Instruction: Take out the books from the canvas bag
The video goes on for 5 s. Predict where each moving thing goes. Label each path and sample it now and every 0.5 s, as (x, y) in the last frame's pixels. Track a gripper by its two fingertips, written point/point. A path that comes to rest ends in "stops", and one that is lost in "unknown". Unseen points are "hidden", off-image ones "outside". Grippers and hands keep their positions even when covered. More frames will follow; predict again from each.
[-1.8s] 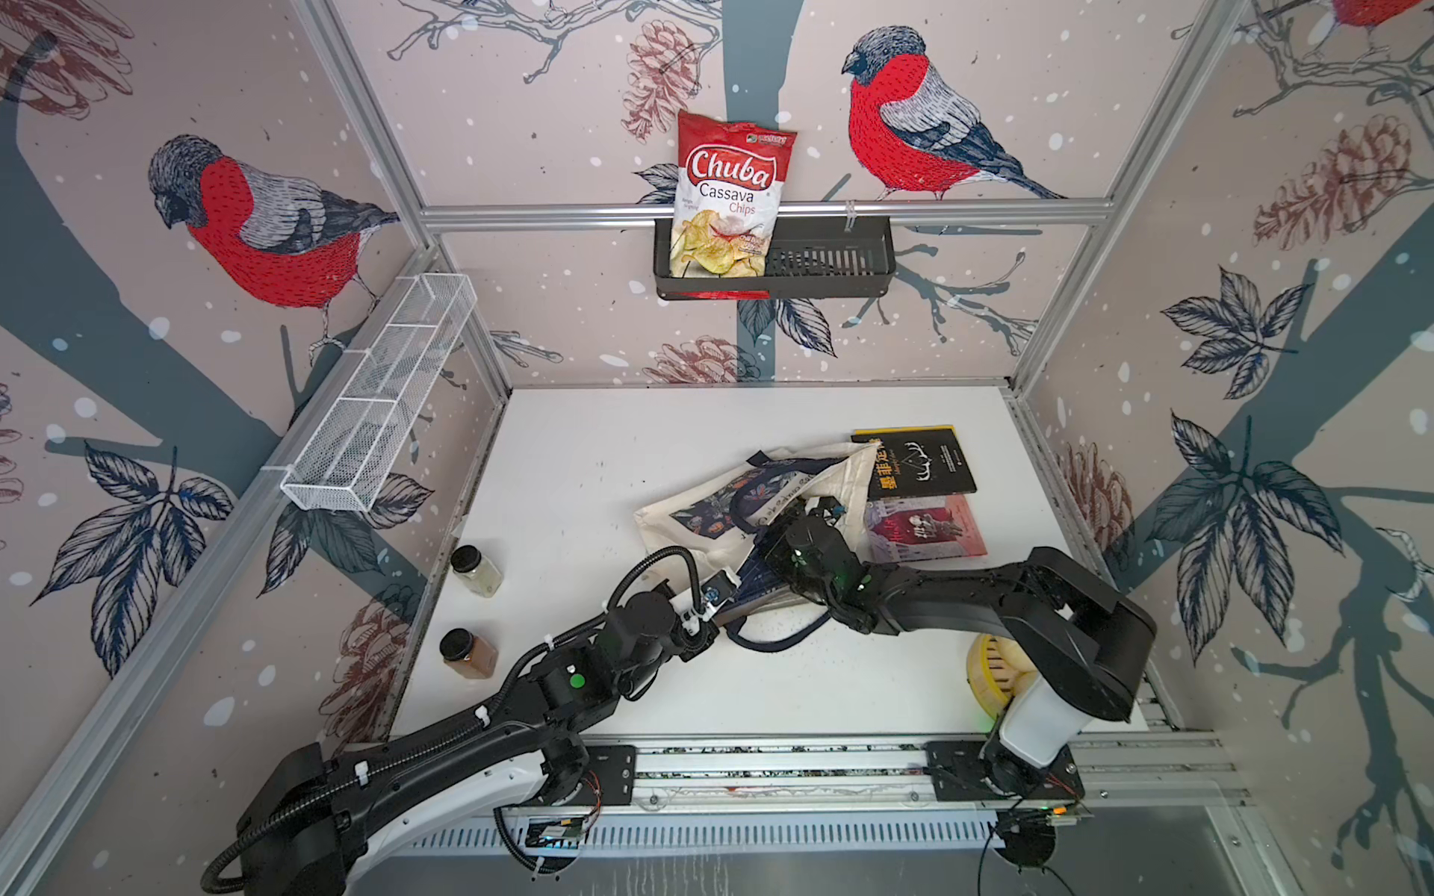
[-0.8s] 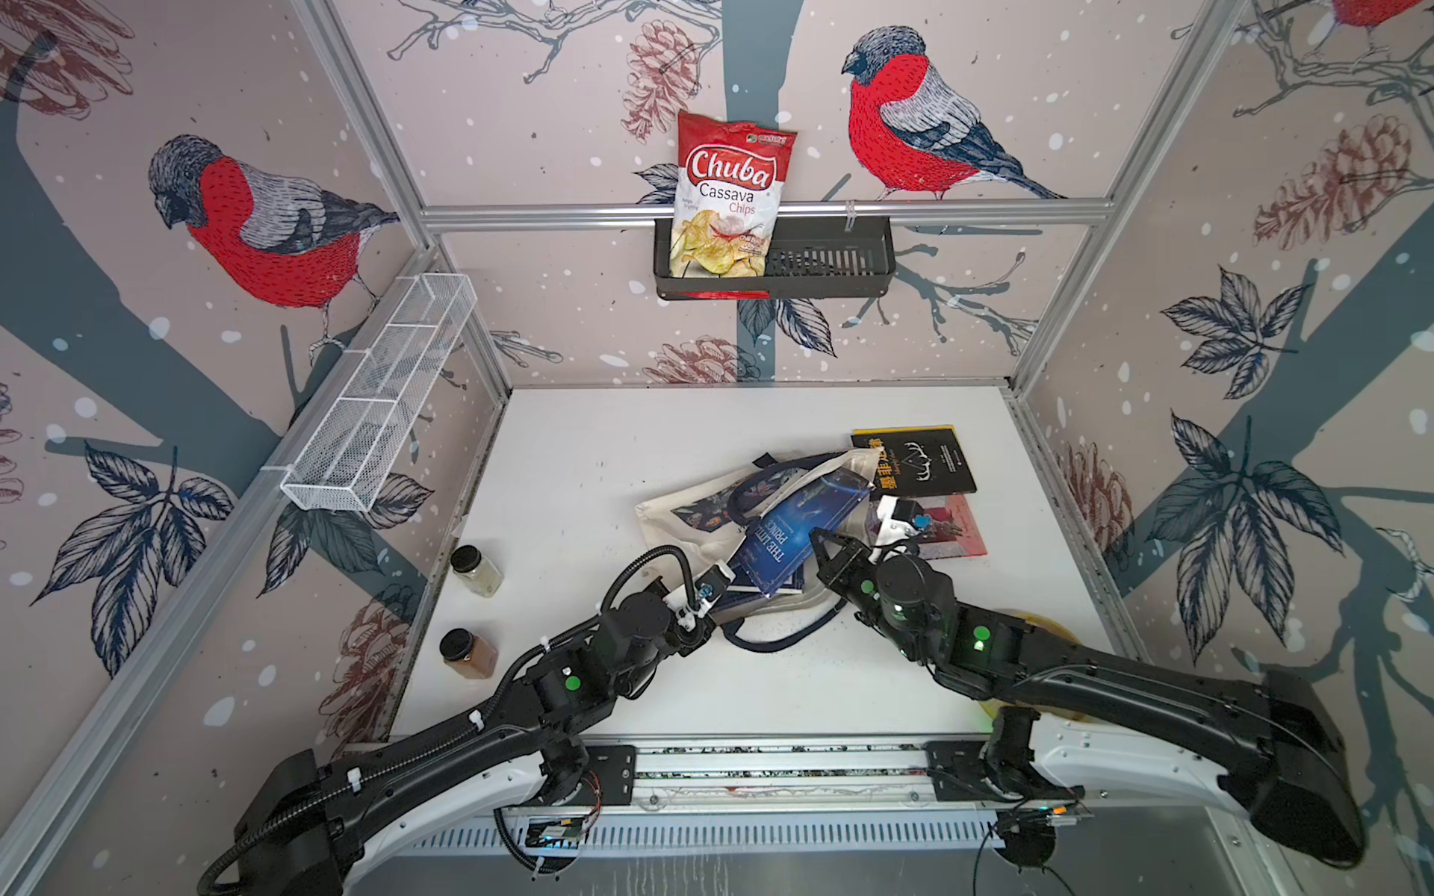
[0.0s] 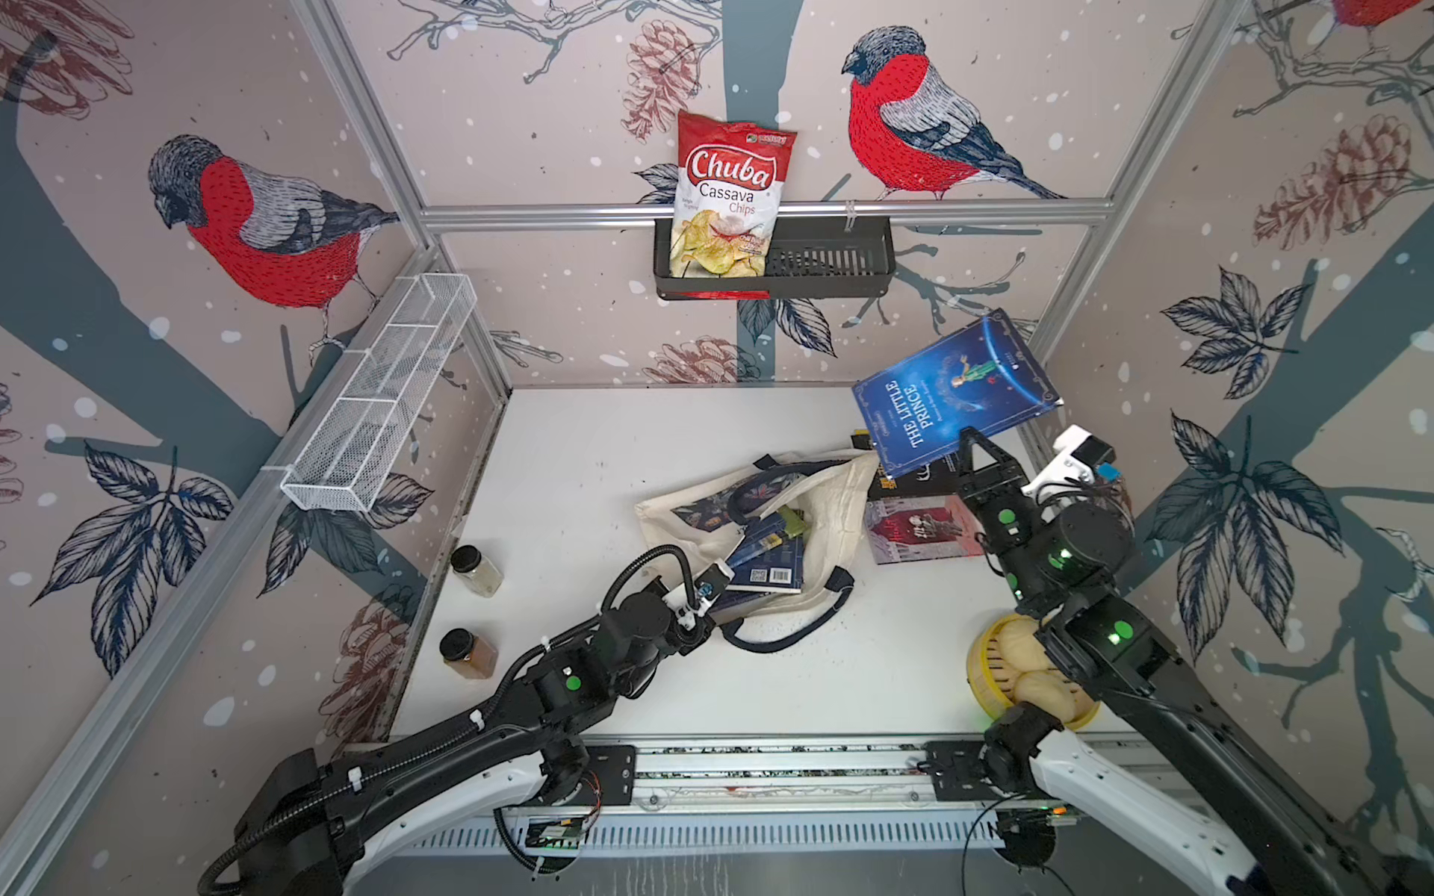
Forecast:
blue Little Prince book: (954, 392) (947, 452) (941, 505) (939, 528) (932, 527) stops
robot's right gripper: (966, 429)/(968, 432) (991, 468)/(992, 473) (951, 515)/(952, 519) (957, 554)/(958, 559) (936, 544)/(937, 549) (951, 528)/(956, 570) (889, 494)/(905, 528) (787, 529)/(811, 550) (758, 541)/(780, 560) (757, 541)/(774, 557) (767, 539)/(777, 549)

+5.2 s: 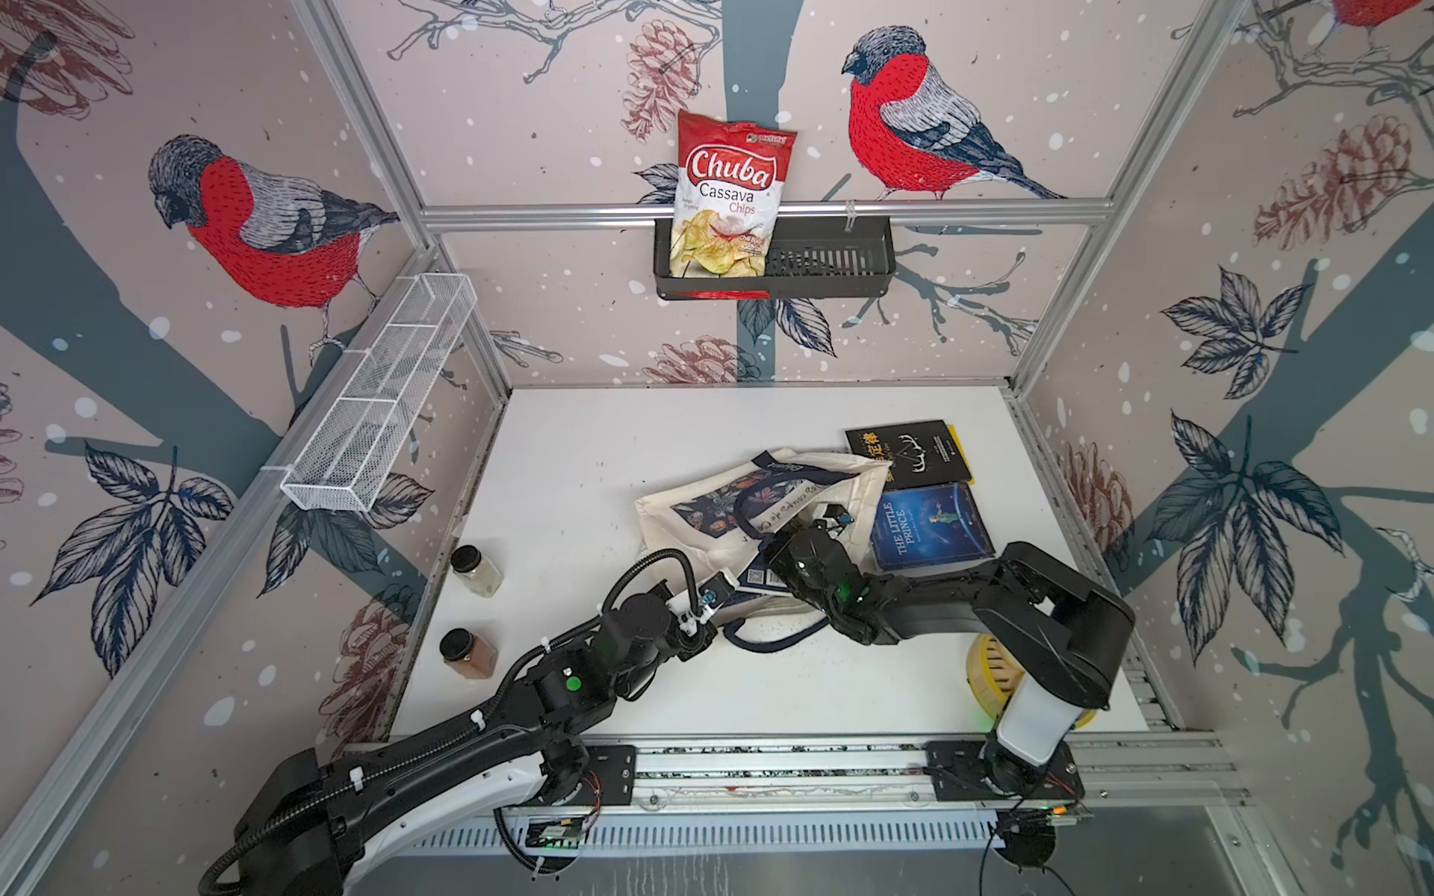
navy book with yellow label: hidden hidden hidden hidden hidden hidden hidden hidden hidden (773, 541) (835, 521)
robot's right gripper: (763, 535)/(771, 544) (755, 529)/(764, 538) (762, 527)/(764, 528) (738, 522)/(752, 538) (745, 522)/(760, 542) (748, 516)/(760, 532) (760, 505)/(772, 517) (724, 514)/(736, 525) (732, 513)/(734, 515) (756, 518)/(758, 521) (850, 500)/(852, 503)

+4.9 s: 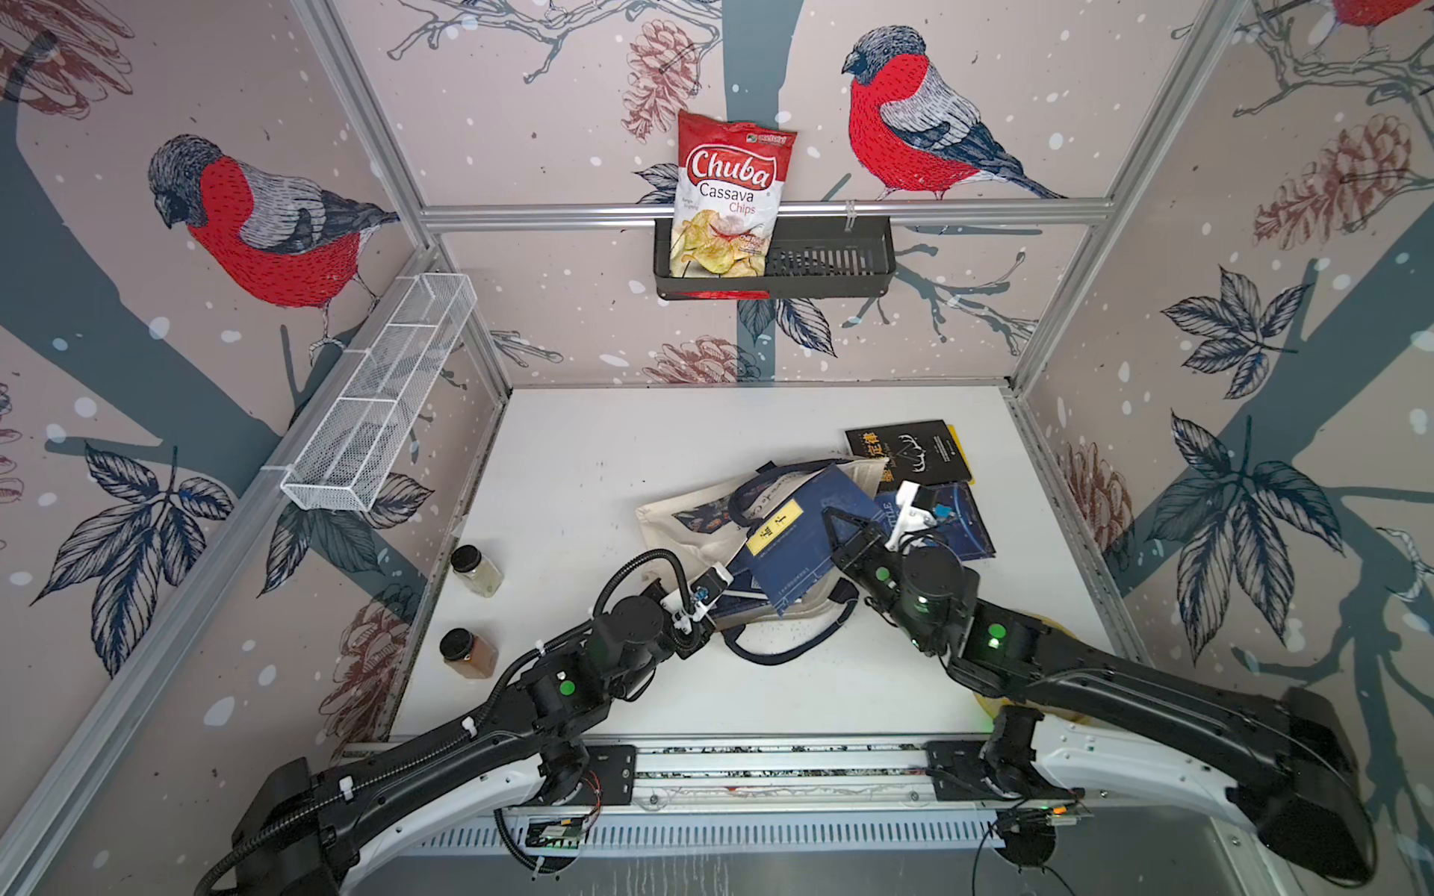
navy book with yellow label: (807, 538) (937, 458) (944, 438) (920, 429) (905, 437) (903, 452) stops
robot's right gripper: (826, 510)/(829, 512) (966, 444)/(969, 448) (975, 418)/(976, 422) (935, 420)/(937, 425) (924, 426)/(926, 430) (921, 444)/(925, 458) (936, 442)/(943, 473) (908, 456)/(920, 485) (809, 517)/(825, 536) (805, 528)/(826, 544) (752, 550)/(775, 565)

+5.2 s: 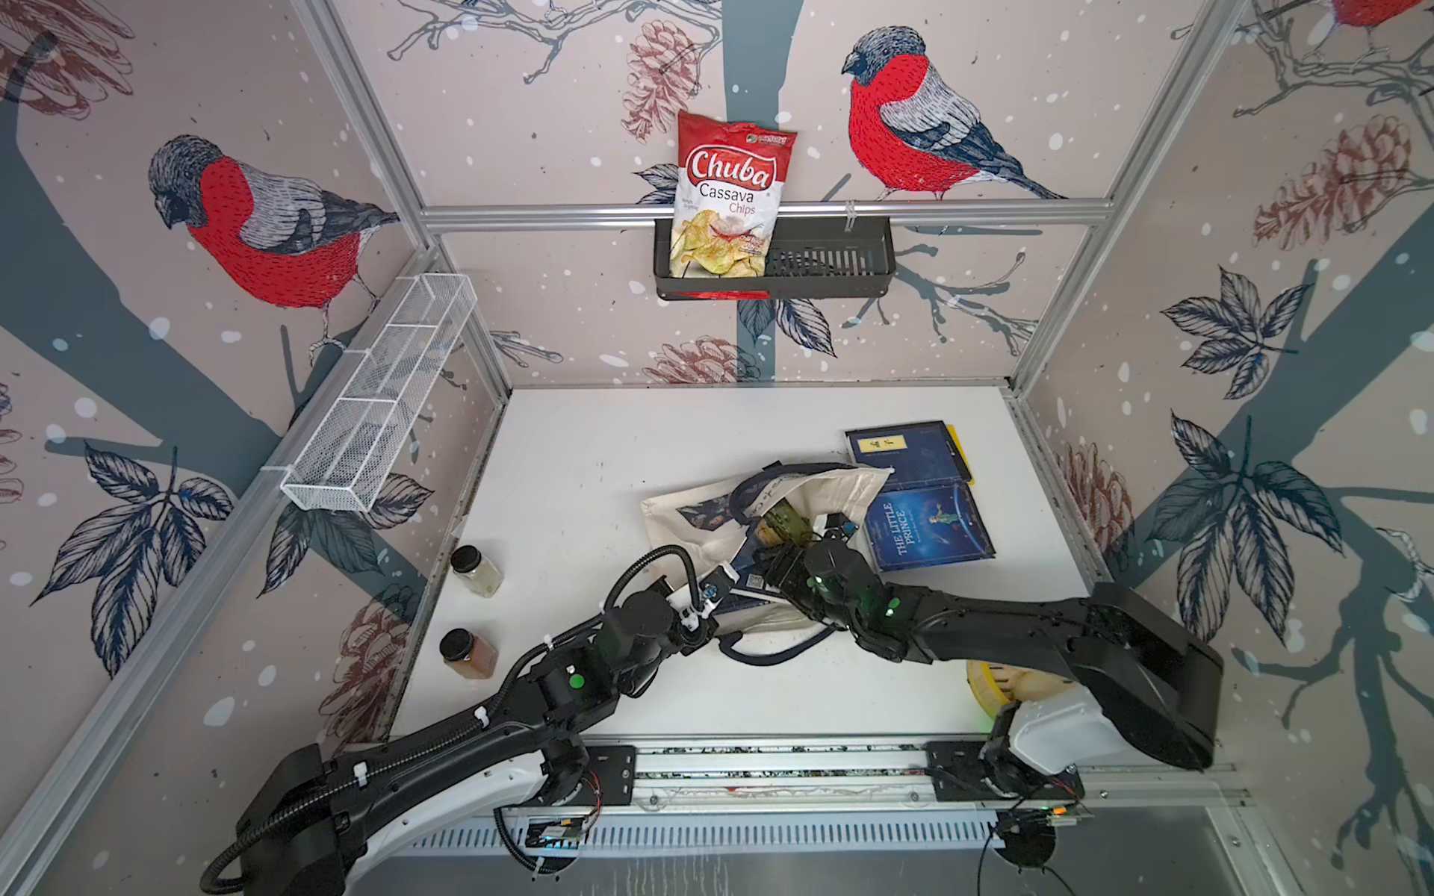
Animal Farm book with landscape cover: (755, 531) (755, 531) (755, 531) (757, 532) (768, 536) (823, 516) (931, 456) (963, 476) (942, 504) (932, 516) (929, 526)
robot's right gripper: (755, 553)/(777, 572) (746, 542)/(763, 564) (738, 511)/(749, 530) (734, 513)/(739, 519) (738, 520)/(742, 522) (791, 518)/(795, 520) (926, 447)/(929, 450) (987, 476)/(989, 481) (940, 507)/(941, 512) (937, 514)/(938, 519) (936, 518)/(940, 538)

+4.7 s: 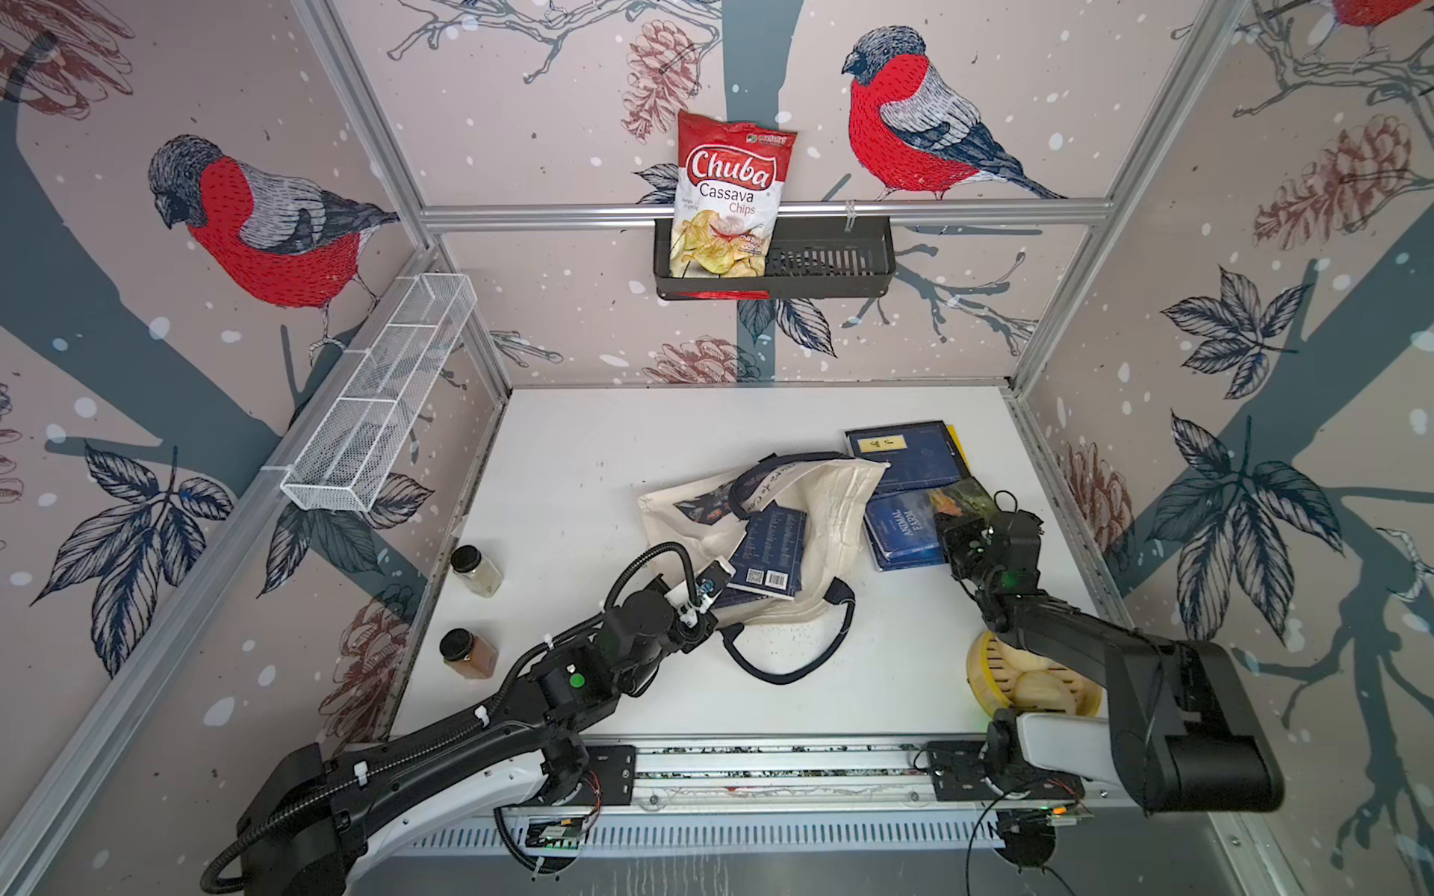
robot's right gripper: (938, 515)/(939, 520) (936, 514)/(942, 543) (935, 515)/(945, 560) (932, 524)/(942, 574) (920, 511)/(932, 562) (923, 528)/(937, 577) (844, 513)/(870, 545) (770, 549)/(802, 571) (784, 556)/(814, 586) (767, 569)/(795, 594) (770, 549)/(786, 565)

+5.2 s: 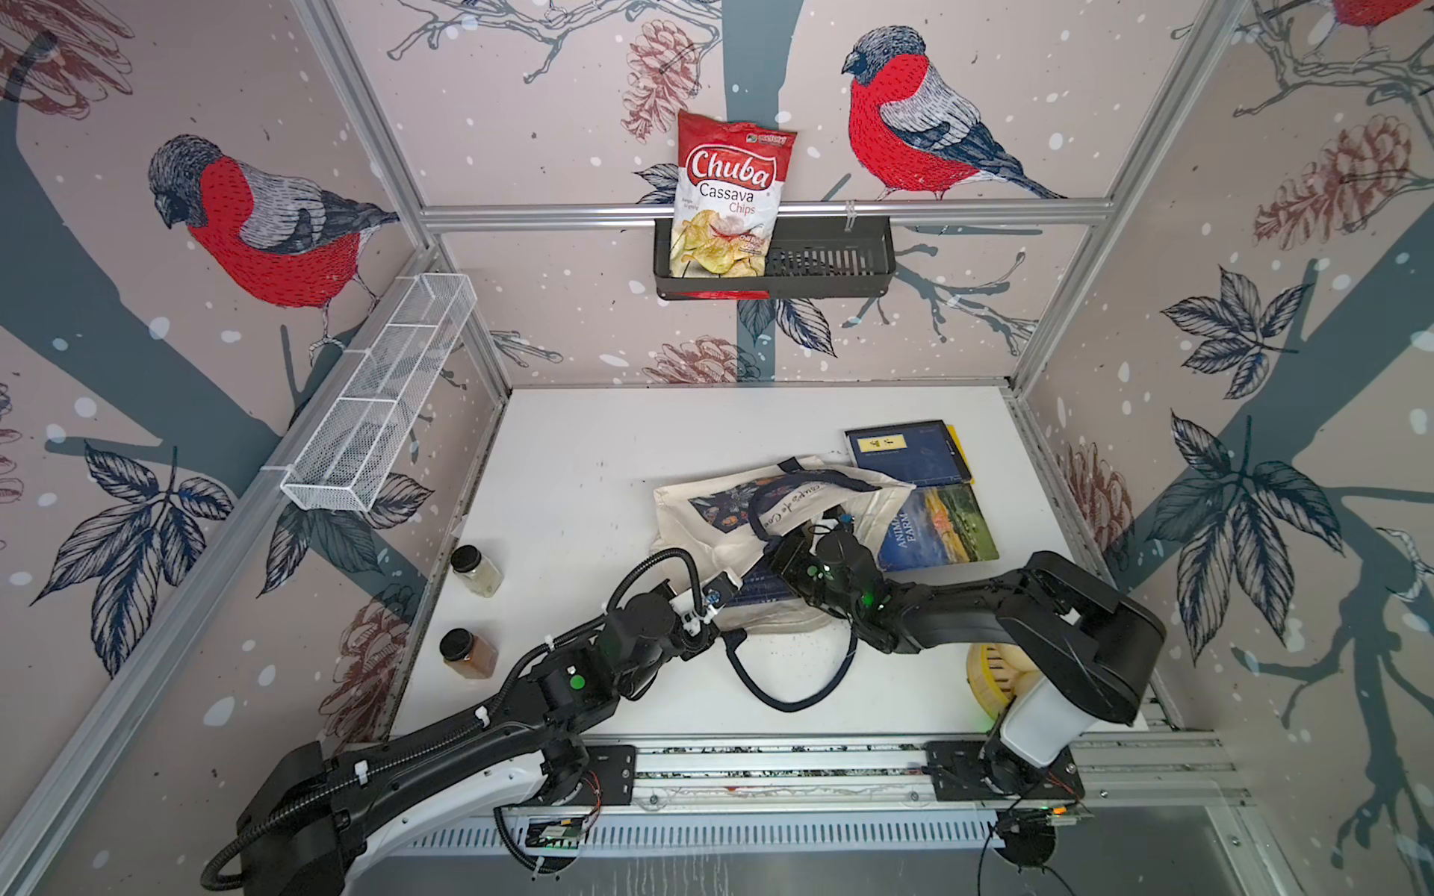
navy book with white barcode: (778, 542) (773, 533) (771, 531) (771, 527) (771, 525) (771, 526) (771, 533) (775, 553) (802, 549) (897, 494) (992, 439)
robot's right gripper: (756, 541)/(769, 554) (747, 530)/(760, 544) (730, 523)/(744, 538) (734, 520)/(744, 530) (740, 516)/(744, 520) (745, 516)/(748, 519) (759, 517)/(763, 520) (771, 523)/(776, 525) (809, 528)/(815, 528) (853, 493)/(858, 493) (993, 421)/(997, 424)

